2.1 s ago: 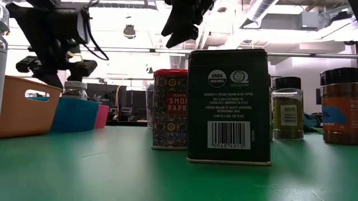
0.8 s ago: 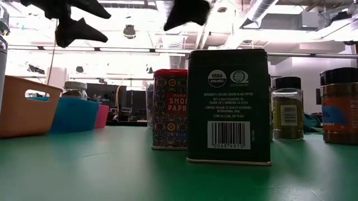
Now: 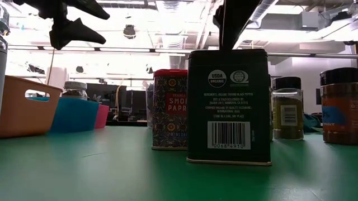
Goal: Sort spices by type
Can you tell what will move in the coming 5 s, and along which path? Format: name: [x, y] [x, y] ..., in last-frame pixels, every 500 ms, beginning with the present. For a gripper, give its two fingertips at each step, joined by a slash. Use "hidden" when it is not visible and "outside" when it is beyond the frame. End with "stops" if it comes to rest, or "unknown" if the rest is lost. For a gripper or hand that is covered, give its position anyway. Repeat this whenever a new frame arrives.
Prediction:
black-capped jar of green spice with blue label: [260, 108] [260, 108] [260, 108] [260, 108] [260, 108] [260, 108] [260, 108] [260, 108] [260, 108] [243, 93] [199, 56]
robot's left gripper: [106, 40]/[109, 19] [102, 47]/[106, 27] [100, 49]/[104, 31] [101, 41]/[105, 23] [104, 42]/[109, 25] [104, 42]/[109, 26] [105, 42]/[110, 27] [105, 42]/[110, 27] [105, 42]/[110, 27] [105, 42]/[109, 27] [126, 34]/[127, 21]
robot's right gripper: [225, 48]/[221, 60] [253, 60]/[236, 67] [250, 59]/[236, 67] [257, 58]/[247, 69] [258, 72]/[248, 80] [254, 70]/[247, 81] [258, 65]/[249, 81] [258, 74]/[246, 85] [261, 88]/[250, 96] [249, 79]/[242, 86] [198, 41]/[201, 54]

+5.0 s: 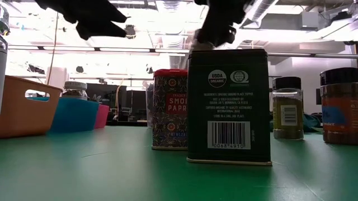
black-capped jar of green spice with blue label: [199, 56] [182, 47] [168, 44] [154, 47] [144, 48] [143, 43] [142, 43] [142, 42] [138, 47] [129, 46] [107, 35]
robot's left gripper: [126, 34]/[127, 21] [139, 32]/[142, 21] [157, 21]/[163, 12] [154, 32]/[160, 26] [147, 47]/[153, 43] [145, 49]/[151, 45] [149, 43]/[156, 38] [149, 43]/[154, 39] [146, 48]/[151, 45] [140, 50]/[145, 47] [114, 41]/[119, 37]
robot's right gripper: [198, 41]/[201, 54] [177, 28]/[184, 42] [176, 26]/[184, 41] [163, 25]/[173, 41] [143, 25]/[154, 39] [141, 22]/[154, 38] [141, 21]/[153, 38] [140, 21]/[153, 38] [137, 15]/[154, 41] [160, 28]/[173, 47] [163, 37]/[174, 51]

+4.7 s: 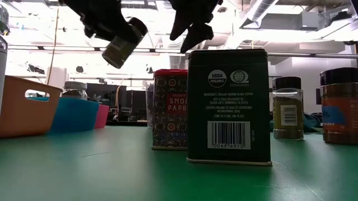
black-capped jar of green spice with blue label: [125, 43] [96, 30] [71, 33] [46, 35] [26, 45] [24, 64] [25, 60] [27, 50] [27, 43] [28, 41] [25, 53]
robot's left gripper: [132, 46]/[137, 42] [104, 33]/[109, 28] [86, 35]/[92, 29] [58, 26]/[57, 14] [38, 49]/[34, 36] [39, 74]/[36, 62] [41, 65]/[35, 52] [41, 53]/[32, 36] [42, 47]/[31, 32] [44, 45]/[33, 32] [45, 44]/[34, 31]
robot's right gripper: [170, 40]/[181, 53] [161, 37]/[172, 51] [161, 37]/[172, 51] [159, 42]/[171, 57] [157, 39]/[169, 54] [156, 35]/[168, 52] [143, 12]/[155, 39] [107, 6]/[122, 35] outside/[82, 26] outside/[65, 5] outside/[58, 11]

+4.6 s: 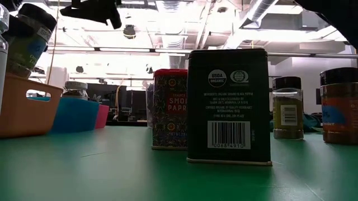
black-capped jar of green spice with blue label: [28, 41] [25, 55] [21, 70] [17, 83] [25, 89] [36, 88] [42, 91] [31, 97] [25, 99] stops
robot's left gripper: [44, 45]/[33, 32] [45, 44]/[35, 31] [46, 59]/[37, 50] [33, 85]/[21, 81] [42, 89]/[33, 86] [54, 86]/[49, 82] [58, 89]/[52, 86] [55, 92]/[48, 87] [51, 95]/[42, 89] [53, 87]/[41, 81] [53, 81]/[42, 76]
robot's right gripper: outside/[63, 10] outside/[59, 12] outside/[60, 17] outside/[55, 14] outside/[56, 14] outside/[56, 14] outside/[59, 11] outside/[62, 13] outside/[62, 13] outside/[64, 17] outside/[68, 15]

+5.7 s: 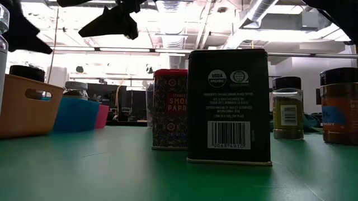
silver-capped spice jar with white label: [1, 74] [1, 74] [1, 74] [1, 74] [1, 74] [1, 74] [1, 74] [0, 74] hidden hidden [73, 23]
robot's left gripper: [50, 50]/[38, 32] [59, 42]/[57, 17] [59, 14]/outside outside outside [10, 13]/outside [26, 3]/outside [9, 48]/outside [1, 70]/outside outside [77, 31]/[55, 19]
robot's right gripper: [60, 1]/[81, 33] [85, 34]/[105, 56] [139, 54]/[149, 68] [151, 58]/[160, 70] [159, 49]/[169, 59] [167, 44]/[176, 55] [166, 42]/[175, 54] [163, 41]/[173, 53] [162, 40]/[172, 52] stops

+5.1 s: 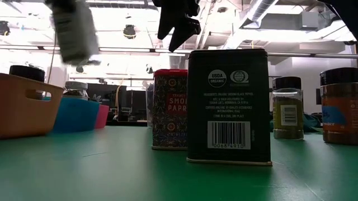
silver-capped spice jar with white label: [73, 23] [67, 32] [43, 57] [41, 77] [46, 77] [47, 80] [53, 79] [59, 76] [60, 75] [57, 82] [52, 91]
robot's left gripper: [89, 23]/[76, 11] [75, 34]/[74, 28] [47, 50]/[50, 48] [42, 71]/[51, 71] [50, 71]/[61, 67] [48, 74]/[59, 71] [58, 70]/[63, 71] [63, 67]/[69, 67] [64, 67]/[70, 67] [50, 73]/[55, 74] [45, 86]/[52, 86]
robot's right gripper: [159, 40]/[170, 52] [158, 39]/[169, 52] [157, 38]/[168, 51] [154, 36]/[166, 50] [150, 33]/[163, 48] [150, 33]/[162, 48] [149, 30]/[162, 45] [147, 28]/[159, 44] [140, 23]/[153, 41] [137, 21]/[151, 39] [136, 19]/[151, 38]

